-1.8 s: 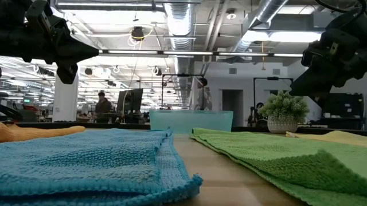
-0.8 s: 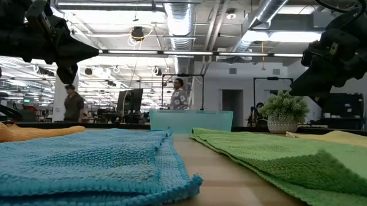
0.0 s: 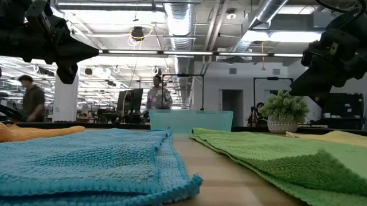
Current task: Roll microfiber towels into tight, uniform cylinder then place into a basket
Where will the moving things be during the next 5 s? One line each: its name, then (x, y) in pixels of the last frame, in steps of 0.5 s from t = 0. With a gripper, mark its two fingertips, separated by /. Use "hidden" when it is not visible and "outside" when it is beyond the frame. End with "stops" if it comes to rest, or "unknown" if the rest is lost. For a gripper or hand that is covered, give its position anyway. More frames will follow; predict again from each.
robot's left gripper: (98, 53)/(98, 53) (98, 53)/(98, 53) (98, 53)/(98, 53) (98, 52)/(98, 52) (99, 53)/(99, 53) (95, 53)/(94, 50) (98, 43)/(91, 31) outside outside (111, 8)/outside (51, 31)/(3, 11)

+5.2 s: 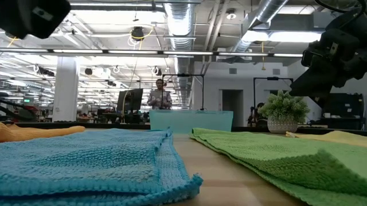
robot's left gripper: (23, 31)/outside outside outside outside outside outside outside outside outside outside outside
robot's right gripper: (292, 87)/(291, 95) (292, 87)/(291, 95) (292, 87)/(291, 95) (292, 87)/(291, 95) (292, 87)/(291, 95) (292, 87)/(291, 95) (292, 87)/(291, 95) (291, 88)/(290, 96) (283, 72)/(282, 80) (283, 12)/(278, 23) outside/(280, 5)

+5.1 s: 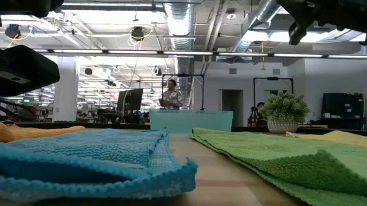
blue microfiber towel: (87, 164) (87, 163) (86, 160) (83, 149) (80, 142) stops
robot's left gripper: outside outside outside outside outside outside outside outside (14, 117)/(14, 117) (12, 117)/(12, 117) (15, 113)/(15, 113)
robot's right gripper: outside (275, 5)/(268, 16) (273, 8)/(260, 18) (226, 24)/(214, 31) (195, 48)/(183, 53) (209, 32)/(184, 52) (202, 41)/(180, 58) (169, 92)/(146, 98) (162, 93)/(144, 102) (177, 100)/(156, 114) (180, 87)/(158, 108)

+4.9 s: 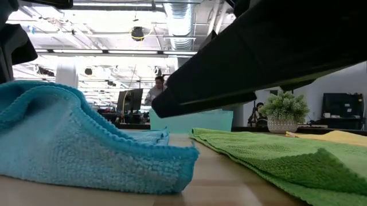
blue microfiber towel: (80, 143) (79, 136) (79, 127) (77, 121) (73, 124) (71, 126) (69, 126) stops
robot's left gripper: (12, 115)/(12, 115) (5, 102)/(5, 102) outside outside outside outside outside outside outside outside outside
robot's right gripper: (175, 89)/(156, 109) (135, 54)/(131, 78) (137, 66)/(134, 86) (146, 199)/(141, 179) (135, 167)/(134, 161) (130, 163)/(131, 163) (128, 161)/(128, 161) (126, 160)/(126, 160) (116, 137)/(117, 138) (114, 136)/(114, 136) (111, 132)/(112, 133)

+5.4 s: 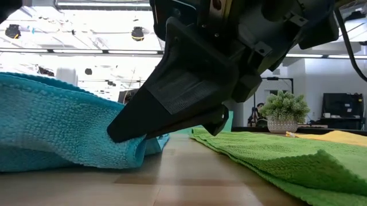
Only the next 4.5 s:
blue microfiber towel: (69, 128) (69, 133) (69, 134) (72, 138) (79, 136) (80, 141) (80, 147) stops
robot's right gripper: (111, 133)/(112, 134) (113, 136)/(115, 138) (114, 137)/(115, 138) (113, 137)/(114, 138) (127, 123)/(129, 127) (129, 125)/(141, 145) (147, 80)/(156, 110) (125, 16)/(123, 58) (76, 70)/(89, 93) (64, 51)/(77, 75)

